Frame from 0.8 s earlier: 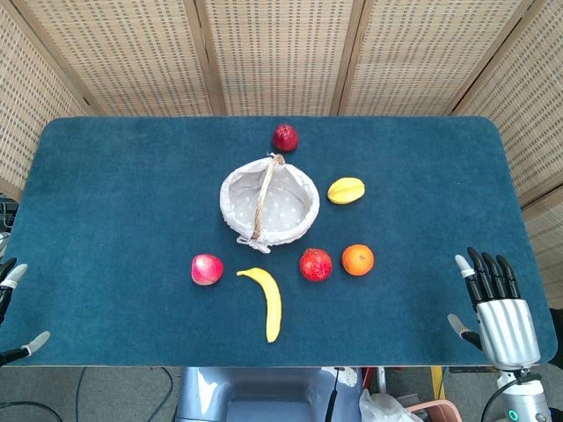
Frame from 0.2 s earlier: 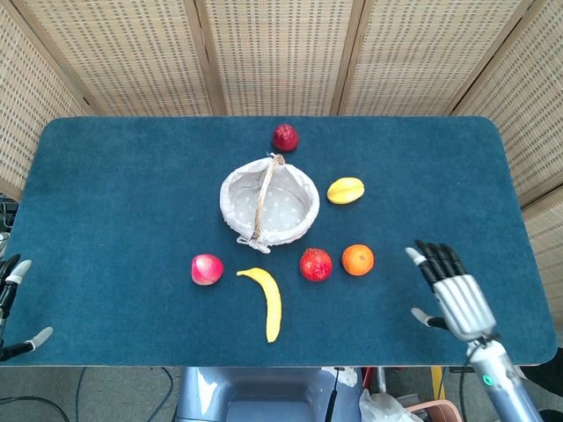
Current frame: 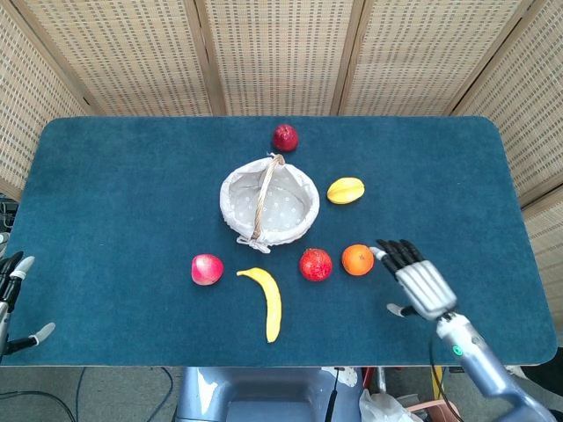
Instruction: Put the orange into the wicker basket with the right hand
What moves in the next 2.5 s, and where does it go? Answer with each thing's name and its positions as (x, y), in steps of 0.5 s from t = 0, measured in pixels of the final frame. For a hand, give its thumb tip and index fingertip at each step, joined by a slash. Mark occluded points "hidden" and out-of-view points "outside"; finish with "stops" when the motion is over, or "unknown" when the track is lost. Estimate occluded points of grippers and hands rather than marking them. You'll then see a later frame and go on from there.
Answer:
orange: (358, 260) (358, 260) (355, 251) (325, 226) (297, 205) (286, 207)
left hand: (54, 324)/(33, 258) (57, 320)/(37, 253) (58, 318)/(39, 252) (56, 314)/(36, 248) (55, 310)/(34, 244) (55, 308)/(34, 243)
right hand: (388, 306)/(371, 248) (365, 284)/(345, 233) (359, 269)/(349, 231) (332, 247)/(321, 203) (305, 228)/(296, 181) (288, 226)/(284, 183)

